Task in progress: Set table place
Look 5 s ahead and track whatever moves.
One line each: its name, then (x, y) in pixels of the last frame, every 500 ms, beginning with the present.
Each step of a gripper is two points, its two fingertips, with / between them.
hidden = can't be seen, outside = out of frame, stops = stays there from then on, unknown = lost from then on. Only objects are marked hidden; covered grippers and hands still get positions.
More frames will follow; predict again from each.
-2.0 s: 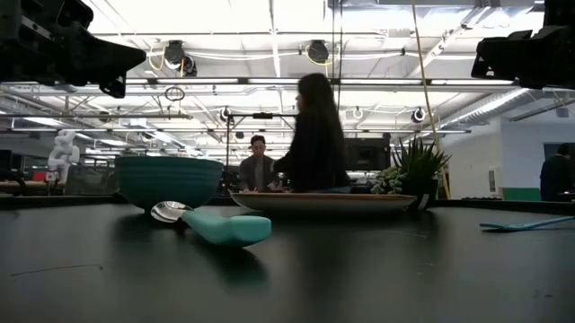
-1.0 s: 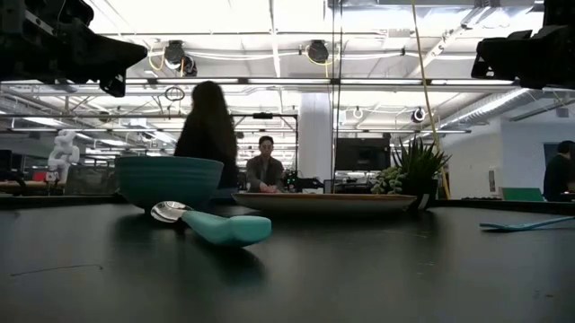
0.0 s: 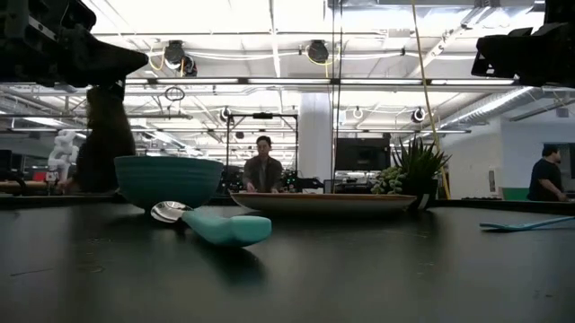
left gripper: (147, 58)/(148, 61) (151, 53)/(152, 56) (156, 48)/(156, 50) (165, 61)/(166, 64) (186, 93)/(187, 95) (189, 113)/(191, 114) (181, 124)/(183, 124) (176, 133)/(178, 133) (170, 139)/(173, 139) (165, 144)/(168, 144) (167, 145)/(170, 145)
right gripper: (478, 41)/(477, 47) (478, 41)/(477, 46) (477, 40)/(476, 46) (468, 41)/(467, 46) (462, 44)/(460, 48) stops

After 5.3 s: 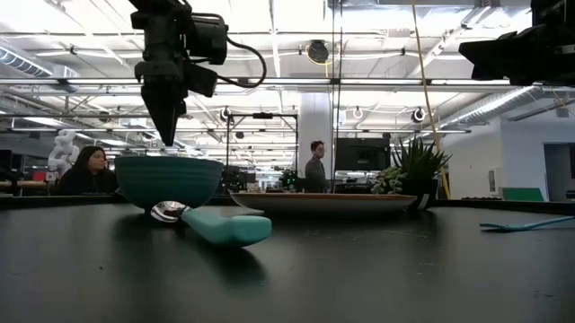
left gripper: (168, 145)/(171, 145) (168, 145)/(172, 147) (171, 166)/(179, 168) (175, 170)/(183, 171) (191, 156)/(195, 157) (191, 155)/(195, 156) (189, 158)/(193, 159) (185, 165)/(189, 165) (181, 172)/(186, 173) (177, 180)/(182, 180) (175, 183)/(180, 183)

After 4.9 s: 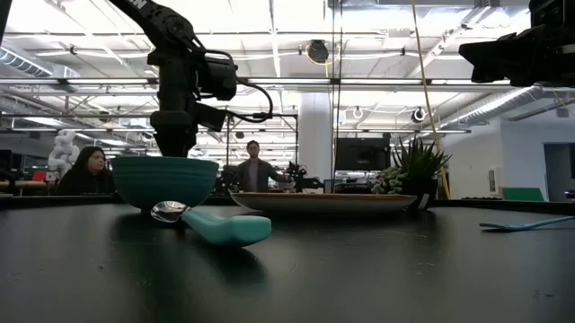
teal ribbed bowl: (164, 182) (164, 182) (164, 182) (165, 182) (166, 182) (168, 176) (170, 171) (173, 166) (182, 147) (191, 127) (201, 128)
left gripper: (175, 183)/(180, 183) (175, 183)/(180, 183) (172, 182)/(183, 183) (173, 181)/(182, 182) (174, 180)/(182, 181) (178, 170)/(184, 171) (181, 163)/(186, 164) (182, 159)/(188, 160) (191, 144)/(196, 145) (199, 128)/(204, 129) (204, 129)/(208, 130)

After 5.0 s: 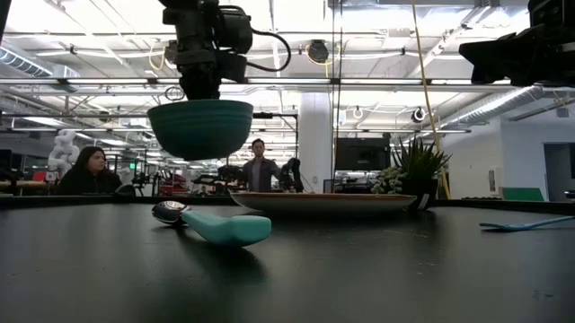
teal ribbed bowl: (201, 128) (226, 114) (253, 110) (266, 111) (283, 103) (296, 109) (285, 144) (287, 161) (288, 168) (290, 171) (293, 172)
left gripper: (204, 129)/(208, 130) (224, 115)/(228, 116) (249, 113)/(254, 114) (262, 114)/(266, 115) (275, 108)/(279, 109) (284, 114)/(289, 115) (277, 149)/(281, 150) (279, 162)/(284, 163) (280, 167)/(285, 168) (282, 168)/(286, 169) (286, 170)/(290, 171)

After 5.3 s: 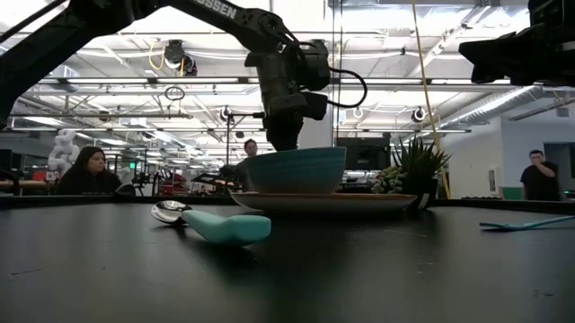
left gripper: (288, 170)/(293, 171) (288, 171)/(293, 172) (288, 171)/(295, 173) (289, 171)/(297, 173) (288, 177)/(295, 178) (280, 189)/(287, 189) (286, 175)/(293, 177) (297, 152)/(302, 154) (290, 113)/(293, 114) (269, 64)/(272, 63) (252, 32)/(256, 31)

